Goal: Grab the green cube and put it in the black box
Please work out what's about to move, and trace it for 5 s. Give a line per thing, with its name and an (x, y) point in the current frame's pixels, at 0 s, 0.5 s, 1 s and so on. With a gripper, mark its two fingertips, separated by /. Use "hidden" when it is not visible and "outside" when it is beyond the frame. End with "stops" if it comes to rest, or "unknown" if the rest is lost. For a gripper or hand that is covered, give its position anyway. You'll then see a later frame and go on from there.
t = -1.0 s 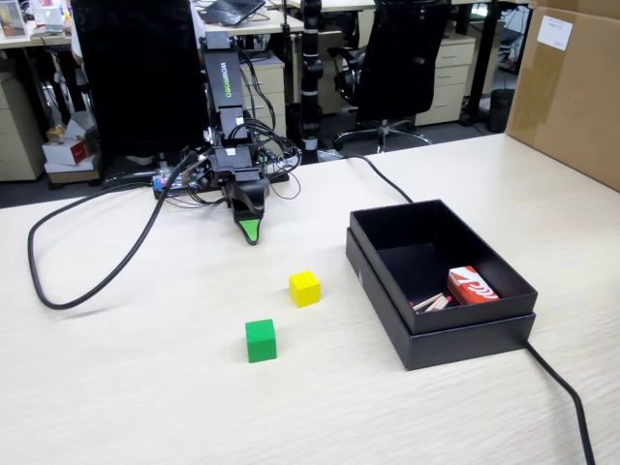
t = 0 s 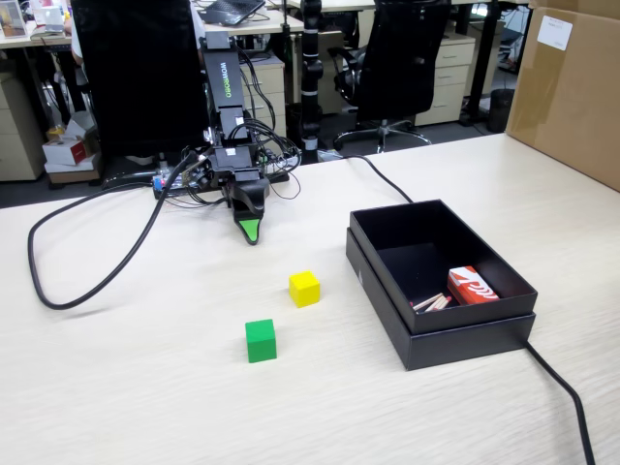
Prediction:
green cube: (261, 341) (261, 341) (261, 341) (261, 341) (261, 341) (261, 341) (261, 341) (261, 341) (259, 310) (258, 280) (362, 155)
black robot gripper: (253, 242)/(260, 215) (253, 242)/(260, 215) (256, 241)/(264, 218) (253, 245)/(258, 237) (250, 248)/(252, 256) (253, 277)/(255, 291) (257, 306)/(259, 327) (261, 333)/(263, 360) (259, 302)/(262, 328) (258, 271)/(262, 296) (356, 163)/(383, 162)

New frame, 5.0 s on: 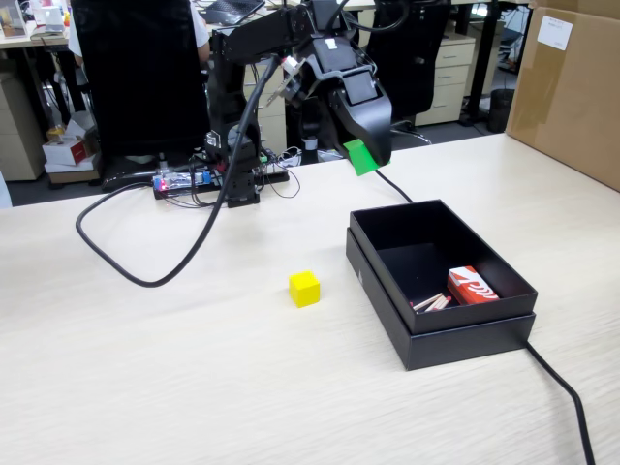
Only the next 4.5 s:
green cube: (362, 155) (385, 246) (388, 258) stops
black robot gripper: (356, 163)/(383, 162) (381, 253)/(397, 252) (383, 258)/(412, 266) (378, 198)/(413, 182) (292, 181)/(312, 155) (253, 208)/(262, 195) (251, 235)/(261, 222) (253, 239)/(263, 217) stops

